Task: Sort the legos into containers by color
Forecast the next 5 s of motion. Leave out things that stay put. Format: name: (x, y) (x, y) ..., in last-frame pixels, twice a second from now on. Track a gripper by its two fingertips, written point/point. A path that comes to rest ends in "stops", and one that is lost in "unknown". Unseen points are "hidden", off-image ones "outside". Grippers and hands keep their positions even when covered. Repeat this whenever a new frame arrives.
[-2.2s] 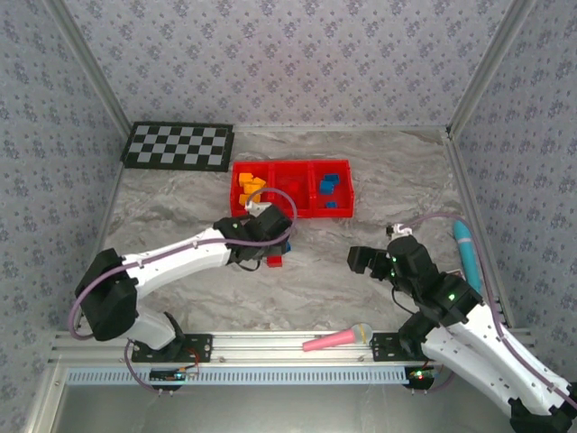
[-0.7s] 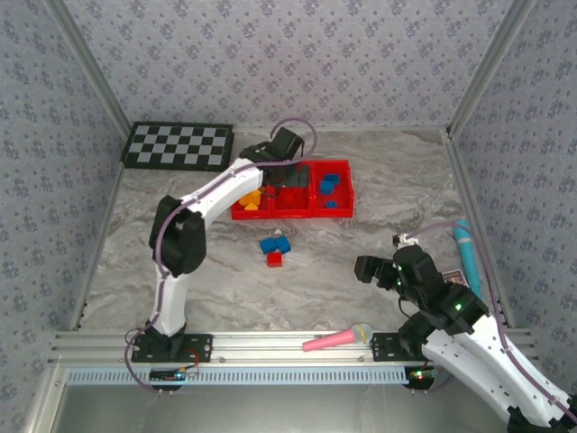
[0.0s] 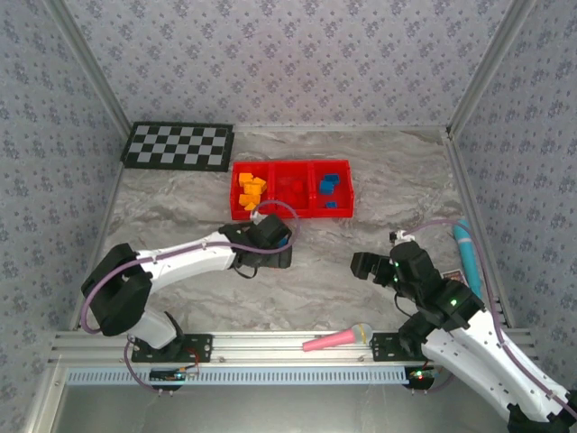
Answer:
robot's left gripper: (250, 251)/(282, 254) (258, 264)/(282, 262) (264, 259)/(279, 258) (263, 252)/(277, 252) (263, 193)/(277, 193) (286, 173)/(298, 176) (277, 169)/(300, 174) (258, 175)/(288, 182) (238, 236)/(266, 244) (258, 228)/(274, 257) (257, 239)/(266, 266)
robot's right gripper: (356, 258)/(387, 263) (355, 257)/(385, 263) (356, 258)/(386, 264) (355, 259)/(385, 265) (351, 254)/(381, 260) (358, 253)/(388, 260) (359, 260)/(389, 266) (360, 259)/(389, 265) (355, 256)/(382, 265) (344, 254)/(370, 262) (352, 257)/(380, 263)

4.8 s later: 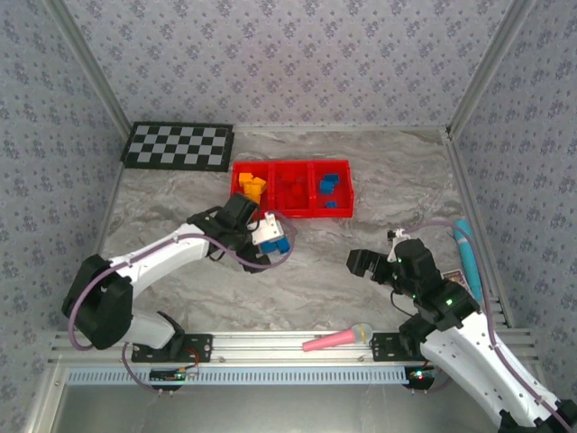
blue lego brick: (268, 245) hidden hidden hidden hidden hidden hidden (328, 198) stops
robot's left gripper: (255, 231)/(267, 260) (261, 239)/(269, 263) (264, 234)/(271, 255) (268, 236)/(271, 243) (265, 223)/(270, 232) (278, 185)/(285, 191) (326, 176)/(333, 182) (329, 176)/(339, 183) (305, 172)/(333, 187) (257, 232)/(289, 237) (254, 241)/(286, 237)
robot's right gripper: (350, 256)/(377, 262) (355, 261)/(383, 266) (357, 262)/(385, 267) (357, 262)/(385, 267) (363, 262)/(390, 269) (366, 261)/(393, 269) (363, 264)/(390, 271) (362, 264)/(389, 270) (362, 264)/(389, 271) (354, 262)/(381, 269) (351, 258)/(377, 265)

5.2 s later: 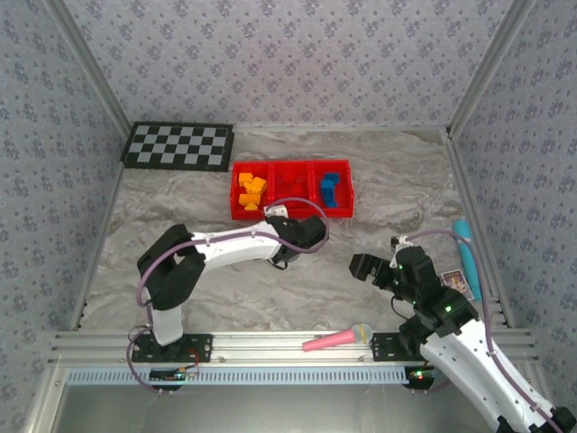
robot's left gripper: (260, 243)/(290, 237) (267, 245)/(287, 239) (277, 244)/(285, 241) (279, 239)/(288, 238) (317, 175)/(327, 174) (329, 185)/(338, 185) (326, 184)/(351, 186) (278, 180)/(310, 185) (203, 209)/(236, 211) (168, 225)/(204, 224) (157, 229)/(190, 224)
robot's right gripper: (353, 260)/(379, 268) (355, 264)/(381, 272) (355, 264)/(382, 272) (355, 265)/(382, 273) (358, 264)/(385, 273) (369, 257)/(397, 266) (370, 257)/(398, 266) (369, 256)/(398, 265) (376, 220)/(408, 227) (388, 221)/(420, 227) (381, 215)/(412, 216)

